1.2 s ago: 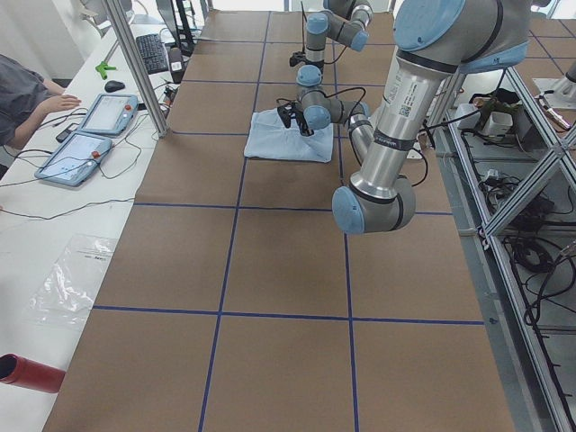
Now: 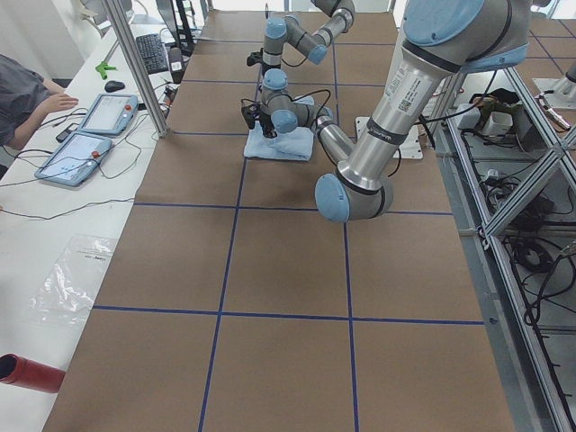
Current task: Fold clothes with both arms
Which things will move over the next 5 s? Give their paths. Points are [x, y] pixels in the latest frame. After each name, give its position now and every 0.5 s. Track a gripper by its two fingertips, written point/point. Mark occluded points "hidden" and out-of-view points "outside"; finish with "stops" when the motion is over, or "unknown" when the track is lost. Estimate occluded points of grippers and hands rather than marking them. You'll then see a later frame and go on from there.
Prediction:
robot's left gripper: [266, 137]/[266, 137] [262, 136]/[262, 136] [261, 137]/[261, 137] [258, 139]/[258, 139] [258, 138]/[258, 138] [258, 144]/[252, 130] [250, 151]/[244, 133] [232, 181]/[231, 161] [216, 230]/[225, 207] [225, 286]/[242, 260] [233, 304]/[251, 276]
robot's right gripper: [268, 103]/[268, 103] [265, 105]/[265, 105] [264, 106]/[264, 106] [261, 107]/[262, 107] [259, 110]/[260, 109] [250, 110]/[259, 105] [249, 105]/[258, 98] [251, 72]/[256, 62] [263, 34]/[263, 25] [285, 11]/[285, 4] [291, 6]/outside

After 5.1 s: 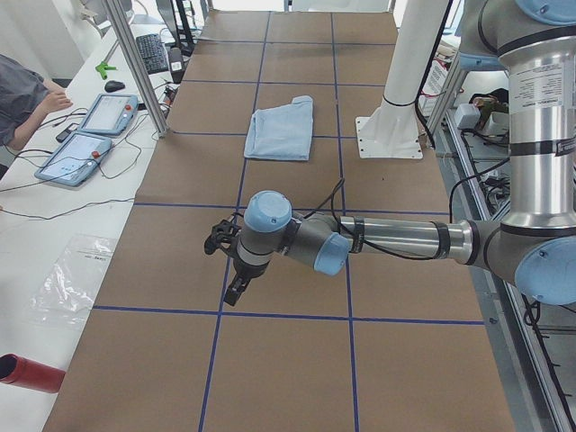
robot's left gripper: [234, 307]/[251, 279] [236, 319]/[250, 289] [247, 324]/[257, 292] [254, 321]/[262, 288] stops

